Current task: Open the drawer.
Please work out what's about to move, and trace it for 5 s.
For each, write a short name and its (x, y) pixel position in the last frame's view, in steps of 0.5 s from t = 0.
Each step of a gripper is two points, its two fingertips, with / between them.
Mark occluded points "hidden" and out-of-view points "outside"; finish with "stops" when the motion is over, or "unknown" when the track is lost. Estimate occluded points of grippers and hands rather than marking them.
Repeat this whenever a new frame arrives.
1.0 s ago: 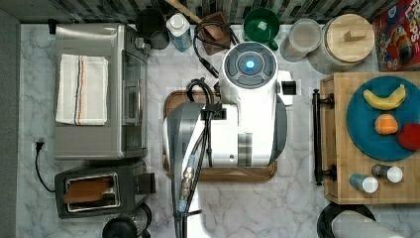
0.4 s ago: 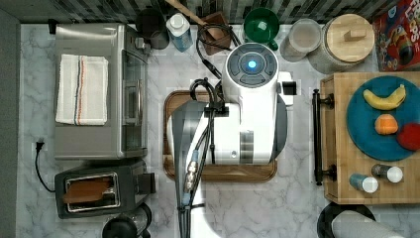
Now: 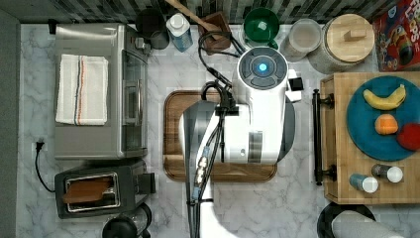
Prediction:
wooden drawer with black handle: (366, 138) (366, 138) (366, 138) (366, 138) (366, 138) (366, 138) (366, 138) (366, 138) (366, 138) (364, 138) (348, 138)
gripper: (264, 118)/(236, 100) (285, 116)/(253, 112) (312, 116)/(281, 117) (338, 125)/(307, 124) (343, 118)/(310, 117) (338, 110)/(307, 111) (324, 118)/(295, 120) (323, 131)/(296, 132) (321, 137)/(295, 136) (320, 137)/(293, 134) (301, 132)/(275, 125)

